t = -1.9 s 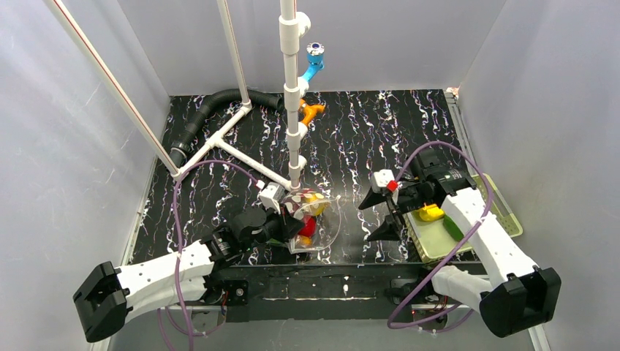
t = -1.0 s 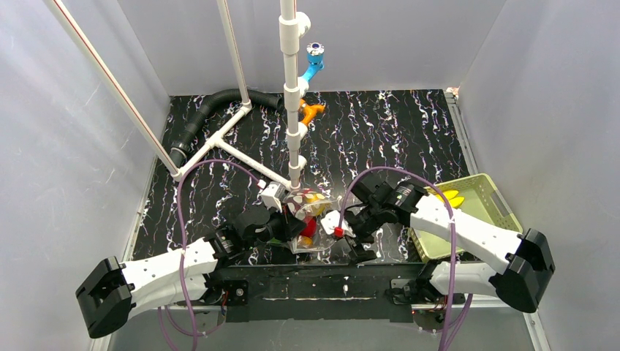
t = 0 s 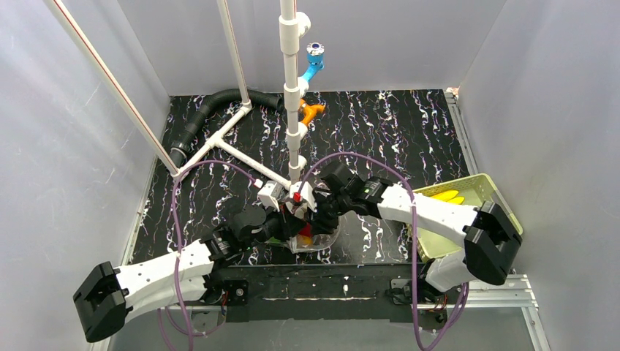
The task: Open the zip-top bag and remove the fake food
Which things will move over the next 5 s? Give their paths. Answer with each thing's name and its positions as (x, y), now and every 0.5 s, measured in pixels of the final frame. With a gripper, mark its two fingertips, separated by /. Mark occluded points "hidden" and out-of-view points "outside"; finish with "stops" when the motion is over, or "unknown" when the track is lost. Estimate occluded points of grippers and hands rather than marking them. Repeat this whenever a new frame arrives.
brownish-orange fake fruit: (304, 238) (303, 237) (302, 236) (301, 236) hidden hidden hidden (307, 229) (314, 223) (313, 217) (313, 212)
round light green fake fruit: (278, 235) hidden hidden (278, 227) (281, 226) (280, 223) (278, 224) (278, 225) (283, 225) stops
robot's left gripper: (305, 222)/(306, 222) (287, 220)/(302, 225) (270, 230)/(274, 231) (284, 245)/(287, 246) (293, 242)/(296, 243) (290, 241)/(294, 242) (286, 243)/(292, 244) (281, 242)/(291, 244) (279, 240)/(292, 244) (282, 240)/(295, 243) (282, 235)/(300, 241)
robot's right gripper: (310, 233)/(310, 223) (310, 233)/(311, 223) (307, 238)/(309, 227) (305, 242)/(308, 229) (302, 244)/(305, 229) (305, 249)/(308, 233) (308, 245)/(309, 232) (313, 237)/(313, 224) (321, 225)/(322, 211) (313, 219)/(317, 206) (315, 218)/(320, 206)

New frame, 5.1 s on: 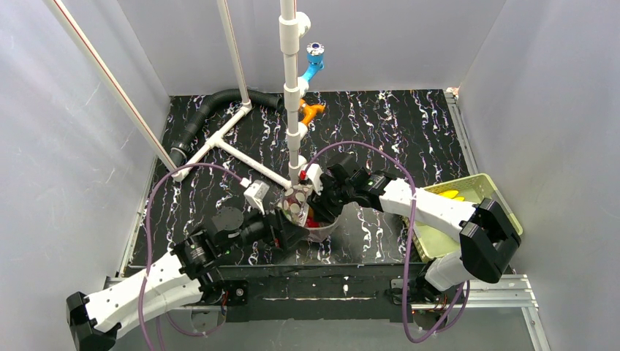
brownish-orange fake fruit: (313, 212) (312, 212) (316, 208) (325, 209) (350, 206) (379, 188) (391, 183) (398, 180) (403, 180) (409, 181) (420, 182)
robot's right gripper: (314, 218)/(319, 206) (314, 219)/(318, 207) (316, 217)/(321, 205) (322, 225)/(323, 212) (350, 220)/(350, 205) (377, 199)/(381, 187) (388, 194)/(395, 183) (394, 191)/(403, 182) (400, 190)/(409, 182) (406, 192)/(416, 186) (429, 192)/(443, 187)

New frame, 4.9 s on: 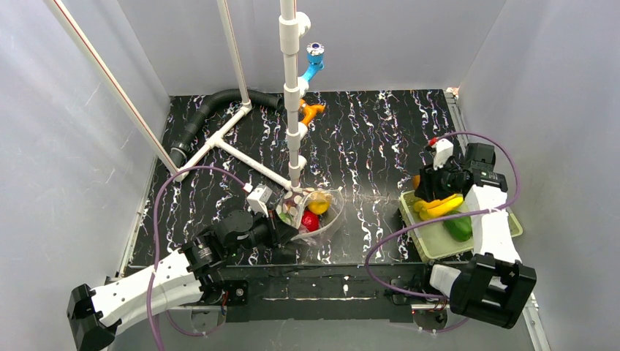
robot's left gripper: (297, 230)/(298, 230) (296, 230)/(297, 231) (296, 230)/(297, 230) (296, 230)/(296, 230) (293, 230)/(298, 231) (284, 226)/(303, 231) (280, 225)/(299, 231) (277, 223)/(297, 228) (274, 223)/(296, 227) (265, 224)/(289, 228) (260, 225)/(285, 233)
robot's right gripper: (417, 193)/(429, 187) (452, 192)/(468, 190) (466, 196)/(482, 197) (462, 196)/(488, 198) (447, 194)/(472, 194) (430, 192)/(451, 188) (420, 190)/(439, 185) (405, 191)/(421, 180) (368, 204)/(375, 184) (343, 220)/(344, 200) (329, 216)/(331, 202)

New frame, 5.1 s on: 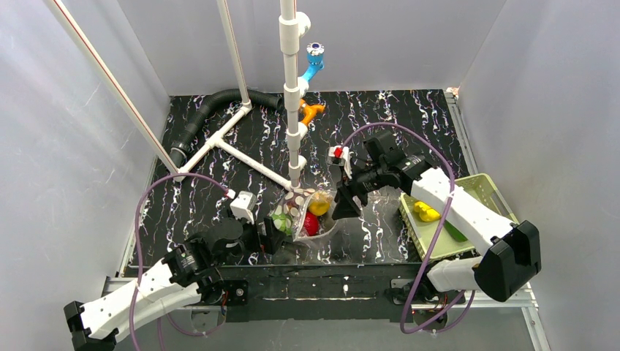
red fake fruit: (310, 224) (311, 224) (310, 223) (319, 224) (324, 220) (323, 220) (321, 219) (321, 217) (321, 216) (318, 214) (320, 210)
round yellow fake fruit: (318, 205) (317, 205) (311, 205) (302, 204) (297, 206) (297, 206) (297, 206) (298, 204) (299, 204) (301, 205) (305, 205)
round light green fake fruit: (281, 224) (282, 224) (282, 222) (286, 224) (289, 226) (288, 227) (288, 226) (289, 224) (290, 225) (294, 228) (298, 231)
robot's left gripper: (261, 226)/(285, 233) (262, 222)/(287, 232) (268, 219)/(292, 230) (274, 220)/(293, 228) (281, 223)/(294, 229) (278, 227)/(291, 231) (278, 229)/(292, 233) (281, 229)/(294, 233) (283, 229)/(296, 233) stops
robot's right gripper: (331, 217)/(334, 201) (319, 218)/(322, 208) (313, 226)/(318, 215) (309, 226)/(315, 214) (309, 228)/(316, 212) (319, 233)/(326, 212) (318, 235)/(325, 216) (315, 233)/(324, 214) (316, 230)/(325, 213) (314, 231)/(322, 215) (316, 223)/(320, 209)

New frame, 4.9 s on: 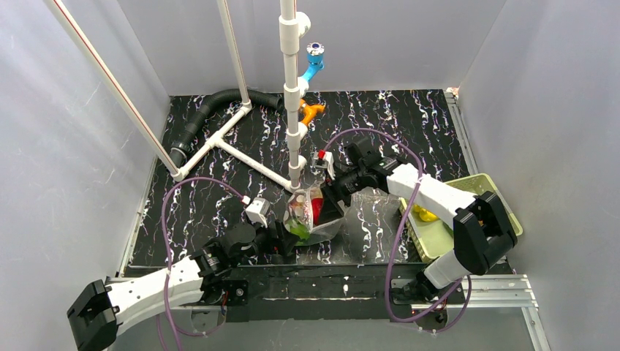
red fake fruit: (319, 209) (323, 210) (325, 206) (329, 203) (333, 200) (345, 198) (356, 197) (367, 195) (383, 190) (399, 184) (414, 179)
round yellow fake fruit: (304, 205) (307, 206) (311, 206) (311, 205) (312, 203) (323, 200) (327, 199) stops
robot's right gripper: (317, 219)/(321, 206) (323, 221)/(325, 208) (326, 217)/(332, 203) (330, 216)/(335, 200) (336, 207)/(341, 192) (348, 206)/(353, 189) (360, 207)/(365, 188) (369, 207)/(375, 188) (379, 202)/(387, 184) (392, 194)/(405, 180) (404, 189)/(420, 178)

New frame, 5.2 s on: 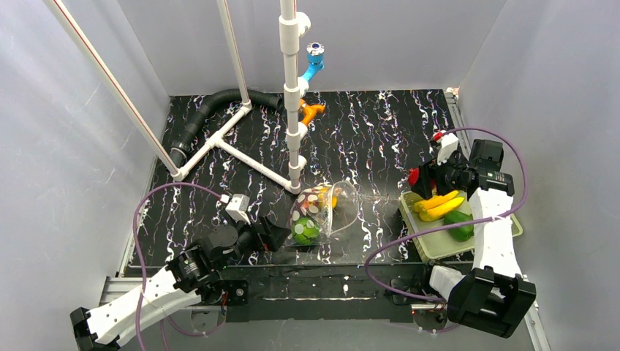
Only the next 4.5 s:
red fake fruit: (419, 177) (427, 178) (437, 181) (459, 188) (470, 193) (472, 196) (474, 198) (473, 199) (472, 200) hidden
robot's right gripper: (414, 187)/(432, 178) (421, 188)/(441, 181) (431, 189)/(452, 185) (458, 198)/(484, 197) (466, 198)/(496, 196) (457, 196)/(487, 193) (433, 189)/(457, 182) (418, 186)/(437, 176) (400, 195)/(413, 179) (384, 209)/(393, 188)

